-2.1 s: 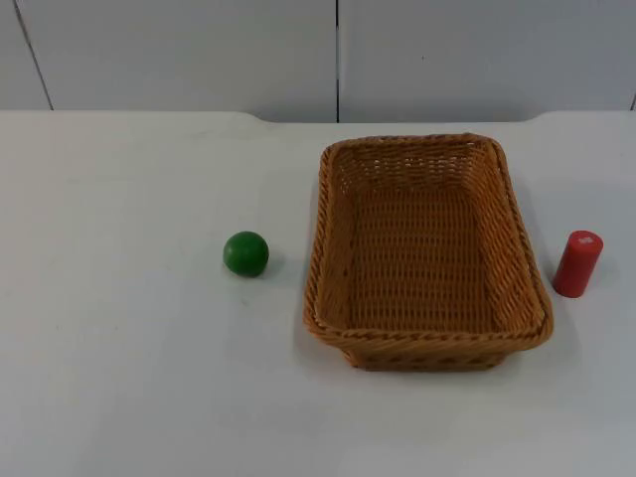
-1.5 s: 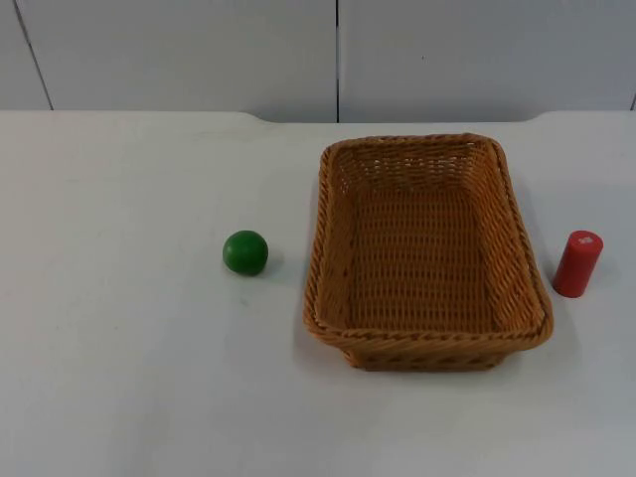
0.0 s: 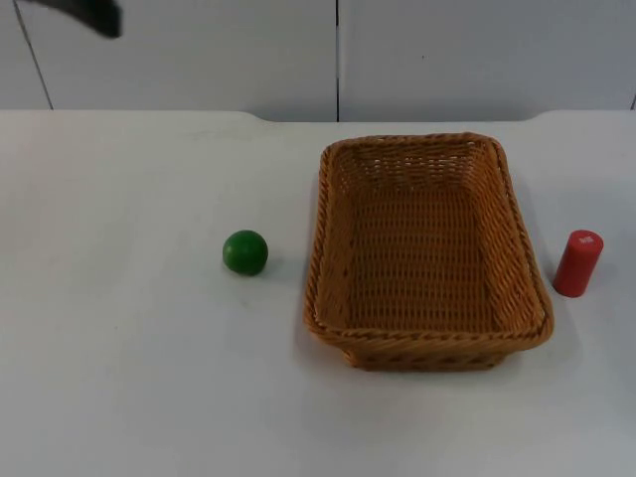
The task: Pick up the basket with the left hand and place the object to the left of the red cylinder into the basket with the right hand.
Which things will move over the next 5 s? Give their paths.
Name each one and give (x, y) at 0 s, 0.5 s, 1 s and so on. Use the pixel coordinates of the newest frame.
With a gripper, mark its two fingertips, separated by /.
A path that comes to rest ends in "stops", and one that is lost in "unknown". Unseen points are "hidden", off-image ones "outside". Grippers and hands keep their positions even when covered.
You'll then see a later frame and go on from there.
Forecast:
brown wicker basket: (424, 251) (424, 251) (424, 251) (427, 250) (435, 246) (443, 243) (413, 158) (306, 108) (167, 178) (28, 289) (21, 279)
robot's left gripper: outside/(103, 26) (237, 125)/(318, 110) (298, 214)/(379, 204) (319, 229)/(398, 218) (326, 285)/(391, 279) (365, 278)/(376, 277) (309, 170)/(321, 168) (218, 100)/(230, 97) (38, 243)/(49, 237) outside outside

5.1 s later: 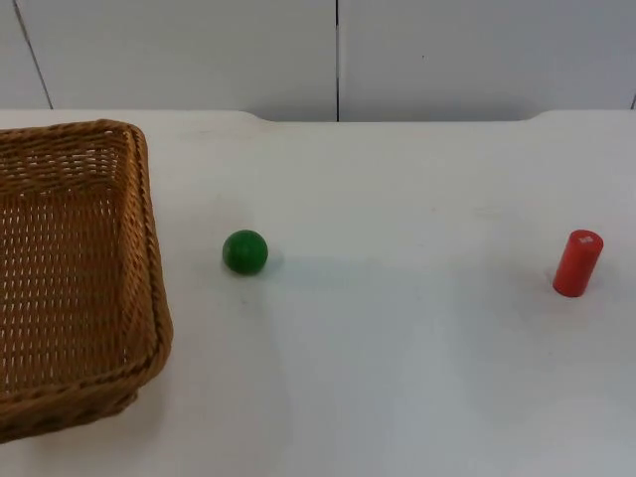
brown wicker basket: (20, 277) (20, 277) (21, 276) (21, 275) (21, 275) (22, 275) (24, 272) (26, 269) (27, 267) (33, 259) (90, 273)
green ball: (245, 252) (245, 252) (245, 252) (244, 253) (239, 207) (247, 108) (176, 143) (92, 243) (95, 276) (110, 268) (165, 285)
robot's right gripper: outside (337, 191)/(394, 140) (221, 247)/(272, 195) (218, 270)/(262, 229) (222, 235)/(251, 213) (239, 62)/(272, 41) (132, 111)/(170, 86) (87, 238)/(132, 196) (106, 179)/(173, 132) outside outside

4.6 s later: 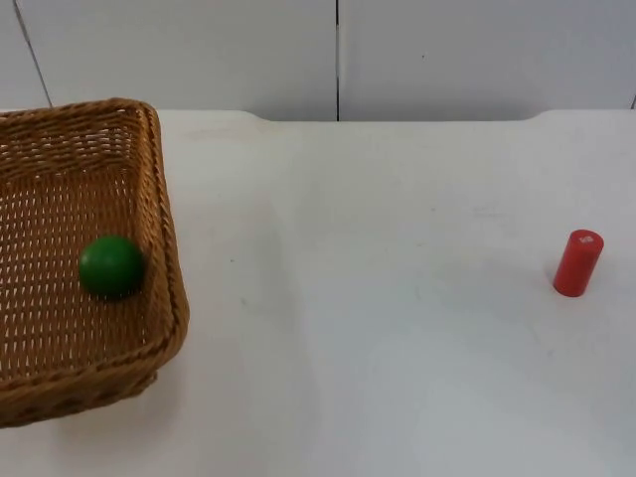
brown wicker basket: (35, 257) (104, 276) (272, 276) (282, 299) stops
green ball: (111, 266) (178, 289) (334, 296) (331, 312) (335, 312) (339, 313) stops
robot's left gripper: outside (9, 332)/(20, 327) (181, 314)/(191, 310) (169, 332)/(243, 309) (108, 130)/(200, 119) outside outside stops

